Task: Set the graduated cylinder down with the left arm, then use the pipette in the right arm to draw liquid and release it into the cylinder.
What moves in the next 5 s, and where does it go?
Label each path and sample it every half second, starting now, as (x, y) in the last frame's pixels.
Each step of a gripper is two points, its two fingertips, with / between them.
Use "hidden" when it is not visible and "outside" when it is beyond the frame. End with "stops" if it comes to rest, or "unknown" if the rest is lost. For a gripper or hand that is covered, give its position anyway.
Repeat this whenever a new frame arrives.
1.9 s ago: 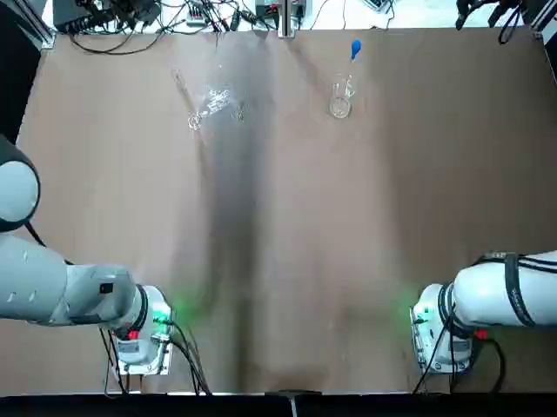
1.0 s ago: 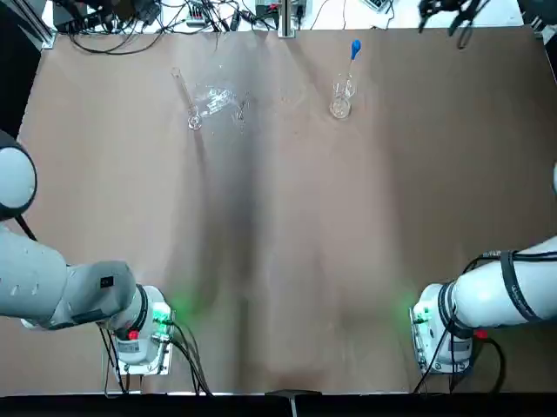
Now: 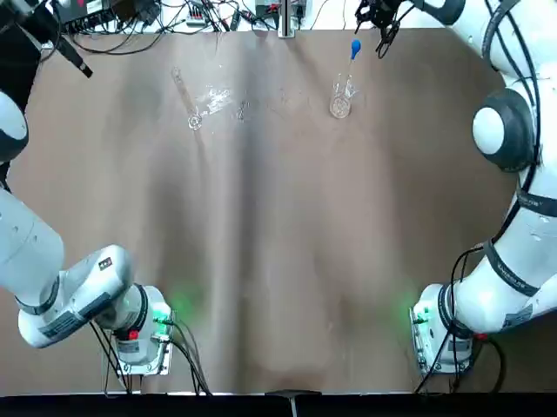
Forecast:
left gripper: (89, 76)/(92, 72) (110, 87)/(109, 101) (142, 82)/(139, 102) (166, 84)/(162, 108) (177, 87)/(174, 112) (183, 89)/(181, 112) (188, 92)/(186, 111) (193, 95)/(191, 110) (195, 97)/(193, 108) (195, 97)/(193, 108) (199, 94)/(197, 105)
right gripper: (356, 32)/(379, 49) (352, 33)/(372, 50) (350, 38)/(367, 53) (350, 42)/(363, 54) (353, 43)/(360, 49) (355, 43)/(360, 47) stops

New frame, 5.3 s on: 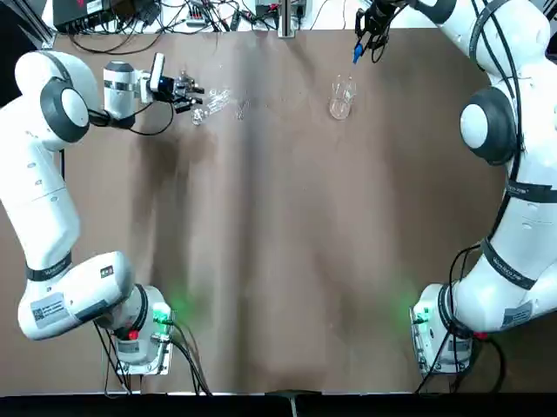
clear glass graduated cylinder: (191, 94) (197, 92) (195, 89) (197, 87) (208, 82) (231, 82) (252, 84) (266, 88) (270, 94) stops
glass pipette with blue bulb: (351, 73) (355, 63) (356, 56) (357, 51) (357, 50) (359, 45) (361, 39) (362, 33) (362, 30) (360, 26) (354, 25)
left gripper: (205, 90)/(203, 102) (209, 88)/(207, 98) (206, 86)/(205, 94) (209, 83)/(208, 91) (219, 79)/(218, 86) (244, 76)/(244, 83) (266, 76)/(265, 83) (280, 80)/(280, 87) (283, 84)/(283, 93) (281, 82)/(281, 98) (271, 77)/(272, 98)
right gripper: (357, 45)/(363, 51) (363, 35)/(369, 40) (365, 26)/(371, 32) (366, 21)/(372, 27) (366, 20)/(372, 26) (369, 14)/(375, 20) (371, 8)/(377, 14) (373, 3)/(379, 9) (373, 1)/(379, 7) (371, 0)/(377, 4) (366, 0)/(372, 3)

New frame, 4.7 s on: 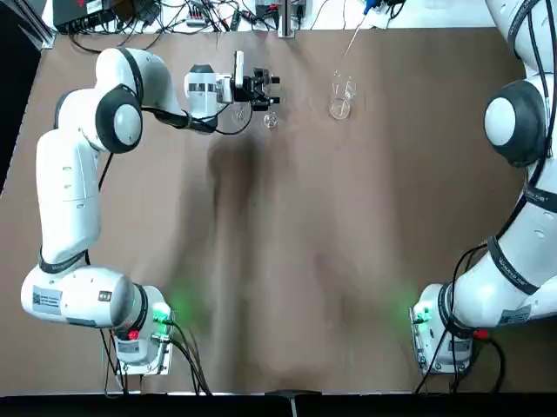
glass pipette with blue bulb: (359, 24) (352, 26) (345, 27) (337, 29) (332, 28) (327, 28) (319, 27) (312, 25) (302, 23) (295, 23) (293, 25)
left gripper: (280, 80)/(280, 100) (267, 75)/(267, 97) (254, 71)/(254, 93) (239, 66)/(240, 89) (211, 50)/(212, 69) (182, 35)/(185, 49) (148, 27)/(150, 38) (114, 20)/(115, 28) (105, 17)/(106, 26) (100, 16)/(101, 24) outside
right gripper: (370, 0)/(376, 3) (364, 0)/(370, 3) (358, 0)/(364, 3) (352, 0)/(358, 3) (347, 0)/(352, 3) (342, 0)/(347, 3) outside outside outside outside outside

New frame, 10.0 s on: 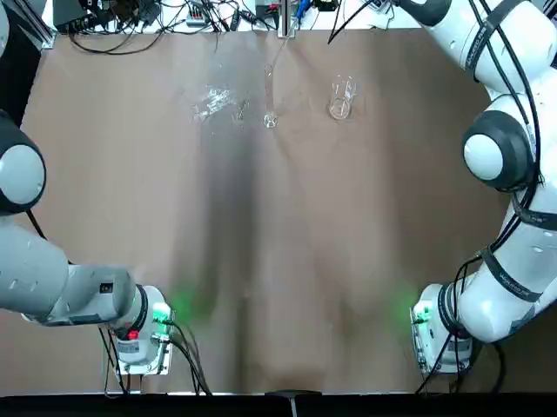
glass pipette with blue bulb: (288, 38) (287, 37) (286, 36) (285, 36) (285, 36) (285, 36) (285, 36) (285, 36) (284, 33) (284, 26) (293, 19)

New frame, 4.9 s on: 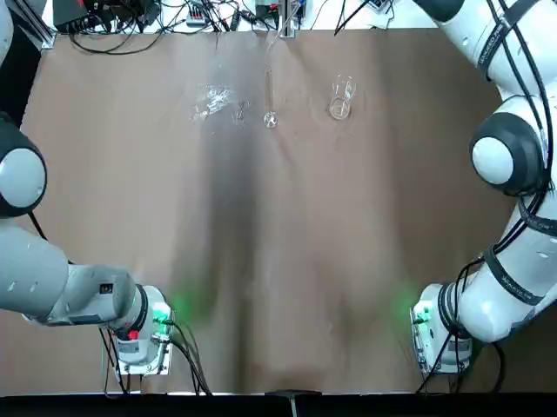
glass pipette with blue bulb: (288, 20) (327, 15) (358, 18) (365, 37) (364, 54) (357, 70) (352, 75) stops
right gripper: outside outside outside (379, 7)/(383, 11) (375, 25)/(379, 30) (366, 43)/(370, 47) (358, 48)/(364, 54) (354, 48)/(364, 56) (352, 43)/(375, 49) (379, 27)/(404, 34) (406, 12)/(434, 18)

